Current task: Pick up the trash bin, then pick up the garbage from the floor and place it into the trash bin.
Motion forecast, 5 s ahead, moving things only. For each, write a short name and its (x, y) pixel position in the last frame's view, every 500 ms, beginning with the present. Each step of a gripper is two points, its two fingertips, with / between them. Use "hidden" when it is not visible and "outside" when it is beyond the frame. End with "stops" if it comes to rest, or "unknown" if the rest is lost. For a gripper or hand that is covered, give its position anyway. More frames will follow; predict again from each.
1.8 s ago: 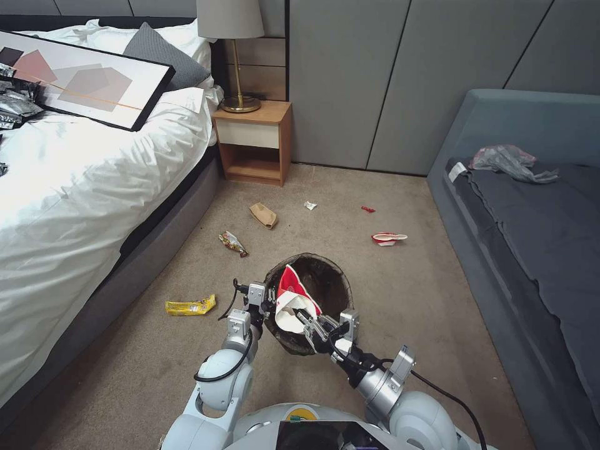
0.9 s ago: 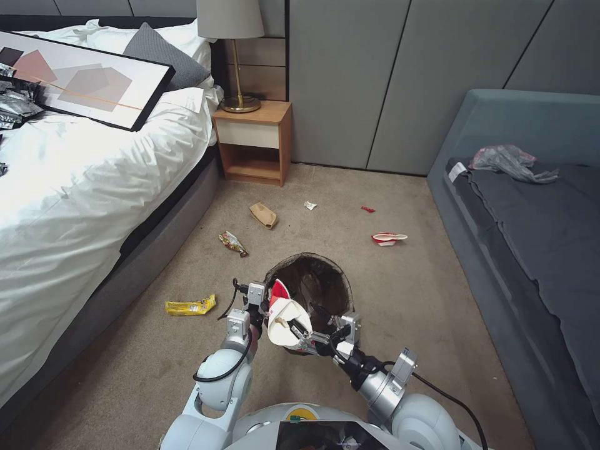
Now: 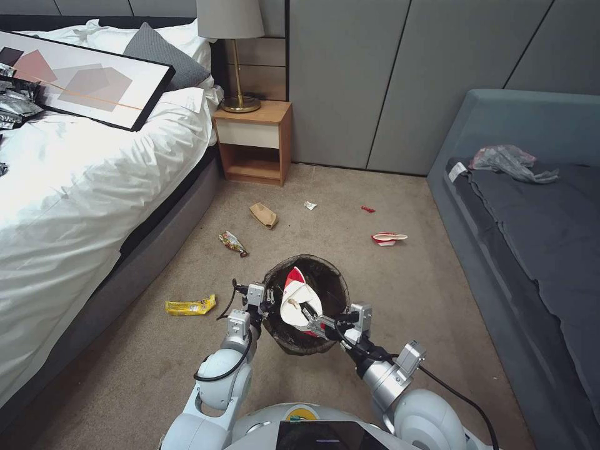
round trash bin with dark liner: (305, 305) (307, 305) (308, 305) (312, 312) (314, 316) (304, 307) stops
crushed red and white paper cup: (301, 302) (316, 326) (320, 332) (311, 326) (309, 325) (301, 317) (295, 311) stops
crushed red and white paper cup: (388, 239) (388, 239) (388, 239) (388, 239) (388, 239) (388, 239) (388, 239) (388, 239) (388, 240) (393, 251) (407, 284)
small red wrapper: (367, 209) (367, 209) (367, 209) (367, 209) (367, 209) (367, 209) (367, 209) (368, 209) (368, 210) (371, 218) (380, 243)
robot's left gripper: (276, 276)/(276, 276) (277, 277)/(277, 277) (277, 276)/(277, 276) (277, 276)/(277, 276) (285, 287)/(285, 287) (279, 286)/(279, 286) (265, 277)/(266, 277) stops
robot's right gripper: (325, 294)/(299, 300) (352, 323)/(318, 322) (361, 327)/(326, 324) (362, 318)/(327, 316) (359, 254)/(325, 252) (436, 229)/(385, 231) (476, 295)/(425, 289) (456, 294)/(409, 292) (454, 291)/(407, 290) (450, 286)/(403, 285) (451, 285)/(404, 285)

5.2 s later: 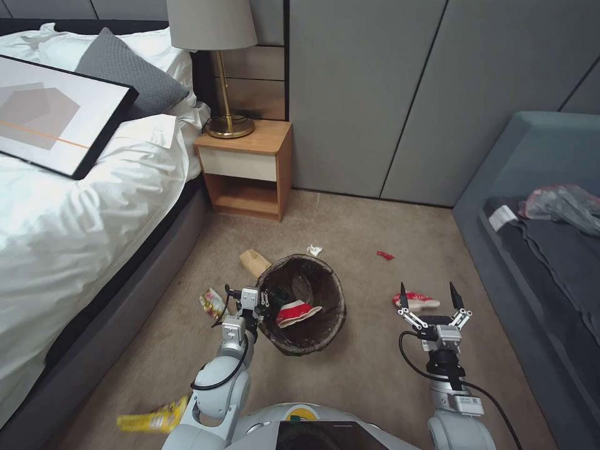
crushed red and white paper cup: (414, 302) (433, 344) (431, 337) stops
small red wrapper: (385, 255) (396, 283) stops
robot's right gripper: (451, 285)/(404, 284) (451, 285)/(404, 284) (452, 285)/(404, 284) (451, 285)/(404, 284) (452, 284)/(405, 284) (467, 277)/(421, 271) (474, 277)/(428, 270) (439, 337)/(402, 326) (439, 341)/(401, 334) (461, 335)/(421, 325) (468, 348)/(430, 334)

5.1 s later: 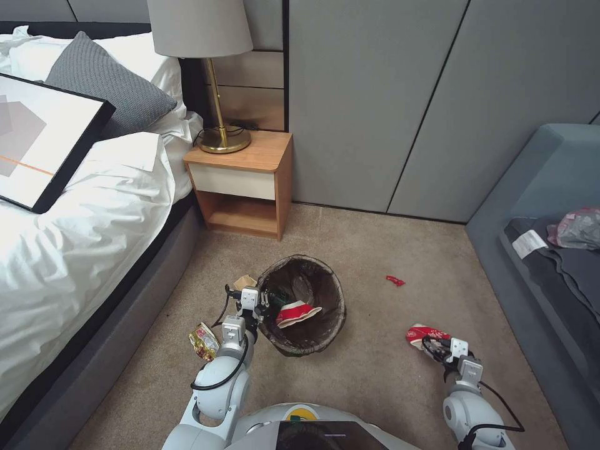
crushed red and white paper cup: (431, 337) (427, 337) (423, 337) (420, 336) (421, 332) (394, 295) (345, 237) (306, 272) (300, 291) stops
robot's right gripper: (469, 352)/(431, 338) (463, 365)/(427, 349) (438, 360)/(414, 346) (425, 339)/(421, 337) (423, 333)/(423, 332) (424, 280)/(423, 280) (351, 249)/(351, 249) (315, 280)/(315, 280) (309, 296)/(306, 300) (317, 290)/(299, 310) (361, 254)/(325, 275)

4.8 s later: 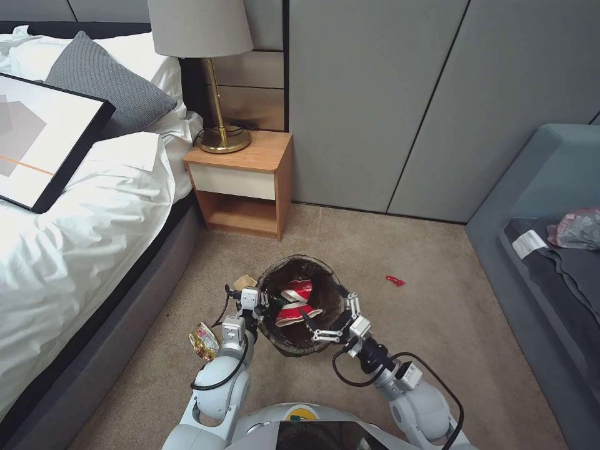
small red wrapper: (395, 280) (395, 280) (395, 280) (395, 281) (398, 290) (407, 314) (410, 322) stops
robot's right gripper: (330, 280)/(302, 308) (430, 230)/(381, 239) (466, 267)/(417, 264) (466, 269)/(419, 266) (469, 268)/(421, 266) (470, 265)/(421, 263) (474, 261)/(423, 261) (464, 259)/(417, 262) (430, 273)/(396, 280) (432, 311)/(406, 322) (435, 320)/(410, 332)

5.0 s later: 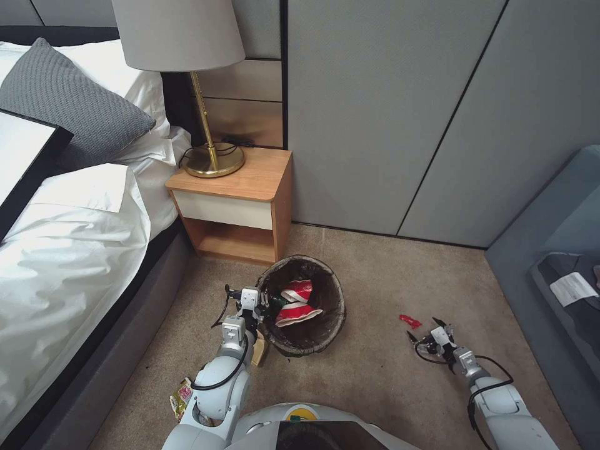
small red wrapper: (410, 322) (410, 322) (410, 322) (410, 322) (409, 321) (404, 321) (406, 317) (392, 300) (342, 272) (308, 272) (302, 300)
robot's right gripper: (435, 320)/(410, 332) (430, 317)/(405, 330) (426, 318)/(402, 332) (426, 318)/(404, 330) (419, 320)/(405, 327) (408, 325)/(406, 326) (410, 326)/(410, 326) (404, 287)/(404, 287) (348, 242)/(348, 242) (301, 266)/(301, 266) (297, 277)/(291, 283)

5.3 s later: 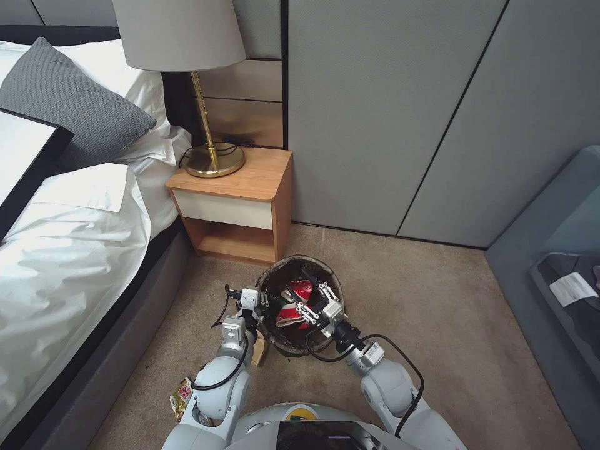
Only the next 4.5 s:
robot's right gripper: (304, 273)/(287, 288) (322, 258)/(290, 282) (405, 248)/(362, 253) (420, 270)/(379, 270) (421, 266)/(379, 266) (420, 262)/(379, 262) (419, 260)/(377, 262) (418, 260)/(377, 262) (432, 269)/(391, 270) (451, 327)/(412, 323)

